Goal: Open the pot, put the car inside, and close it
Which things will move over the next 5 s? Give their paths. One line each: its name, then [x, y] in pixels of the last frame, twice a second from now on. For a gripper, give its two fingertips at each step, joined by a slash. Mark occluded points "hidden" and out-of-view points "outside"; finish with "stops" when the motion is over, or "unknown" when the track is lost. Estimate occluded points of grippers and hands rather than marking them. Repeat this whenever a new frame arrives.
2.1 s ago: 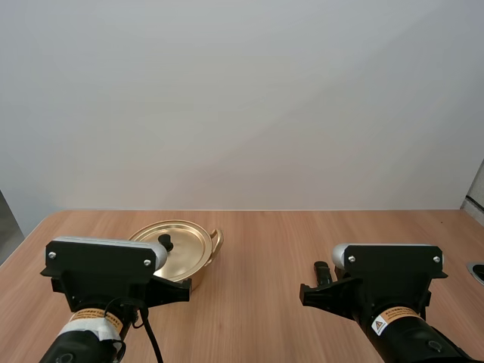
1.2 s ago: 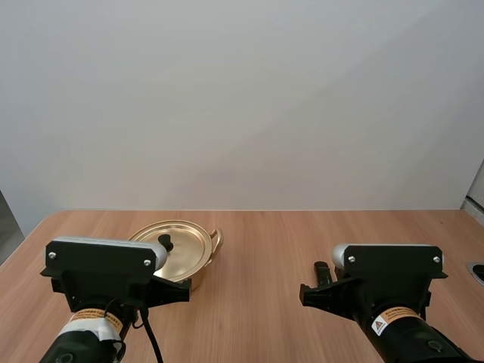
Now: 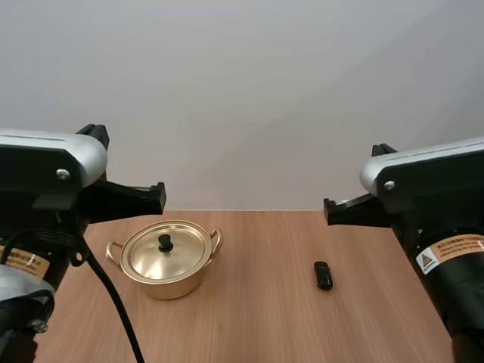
gold pot lid with black knob: [166, 252] [166, 252] [166, 252] [166, 252] [166, 252] [166, 252] [166, 252] [166, 252] [166, 252] [166, 252] [171, 179]
robot's left gripper: [93, 133]/[95, 133] [115, 143]/[115, 143] [133, 154]/[133, 154] [151, 181]/[151, 181] [151, 165]/[151, 165] [133, 175]/[168, 192] [142, 212]/[173, 227] [149, 227]/[179, 241] [153, 235]/[181, 249] [159, 236]/[173, 243] [159, 232]/[170, 238]
robot's right gripper: [380, 152]/[380, 152] [360, 194]/[360, 194] [339, 224]/[339, 224] stops

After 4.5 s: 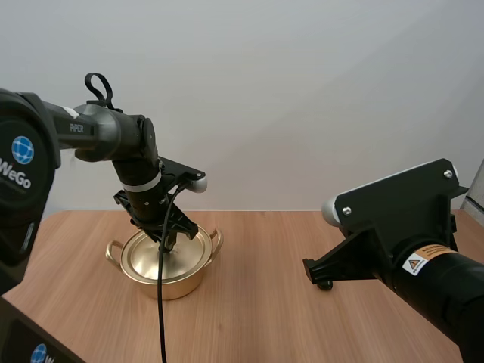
gold pot lid with black knob: [166, 252] [171, 179] [175, 105] hidden hidden hidden hidden hidden hidden hidden hidden
robot's left gripper: [159, 236]/[173, 243] [159, 232]/[170, 238] [167, 120]/[181, 125] outside outside outside outside outside outside outside outside
robot's right gripper: [343, 223]/[343, 223] [343, 223]/[343, 223] [343, 223]/[343, 223] [345, 224]/[345, 224] [337, 216]/[337, 216] [339, 222]/[339, 222] [317, 246]/[343, 240] [307, 264]/[337, 258] [306, 269]/[334, 263] [313, 273]/[334, 268] [318, 273]/[330, 270]

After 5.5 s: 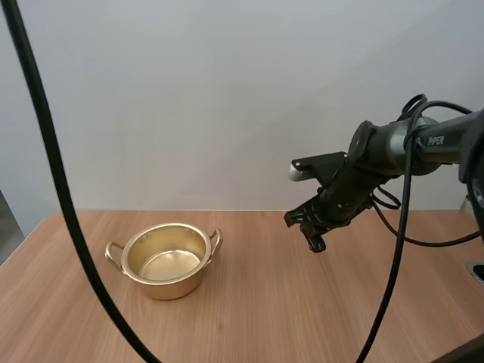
black toy car: [312, 237] [278, 181] [210, 165] [153, 237] [167, 261] [169, 263] [170, 265] stops
robot's right gripper: [308, 232]/[319, 229] [275, 176]/[286, 174] [205, 165]/[215, 160] [150, 239]/[158, 231] [163, 261]/[169, 252] [171, 262]/[172, 260] [165, 272]/[177, 252] [156, 233]/[169, 215] [206, 143]/[207, 143] [305, 124]/[305, 124] [347, 115]/[347, 115]

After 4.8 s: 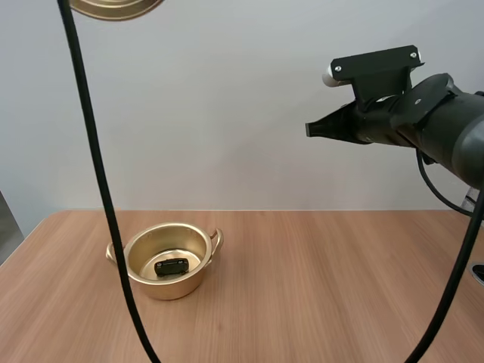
gold pot lid with black knob: [113, 0] [134, 92] [163, 188] [163, 208] [164, 228] [164, 245] [165, 249] [166, 250] [165, 255] stops
robot's left gripper: outside [103, 87]/[126, 93] [147, 176]/[163, 182] [156, 203]/[170, 207] [153, 221]/[166, 225] [155, 230]/[168, 233] [156, 236]/[169, 240] [156, 237]/[169, 240] [158, 247]/[170, 250] [152, 231]/[183, 239] [137, 127]/[178, 130]
robot's right gripper: [343, 121]/[343, 121] [349, 105]/[349, 105] [343, 112]/[343, 112] [343, 111]/[343, 111] [343, 112]/[343, 112] [343, 112]/[343, 112] [343, 112]/[343, 112] [343, 112]/[343, 112] [342, 114]/[342, 114] [342, 114]/[342, 114] [347, 106]/[347, 106]

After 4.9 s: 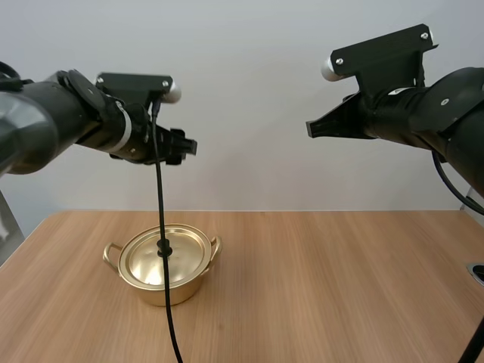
robot's left gripper: [145, 147]/[183, 152] [111, 108]/[160, 117] [94, 170]/[151, 175] [129, 219]/[146, 222] [125, 227]/[141, 228] [130, 233]/[146, 235] [143, 256]/[158, 256] stops
robot's right gripper: [344, 110]/[344, 110] [346, 104]/[346, 104] [340, 107]/[340, 107] [335, 111]/[335, 111] [333, 113]/[333, 113] [333, 115]/[333, 115] [332, 117]/[332, 117] [326, 177]/[326, 177] [342, 215]/[342, 215] [350, 230]/[350, 230] [334, 264]/[334, 264]

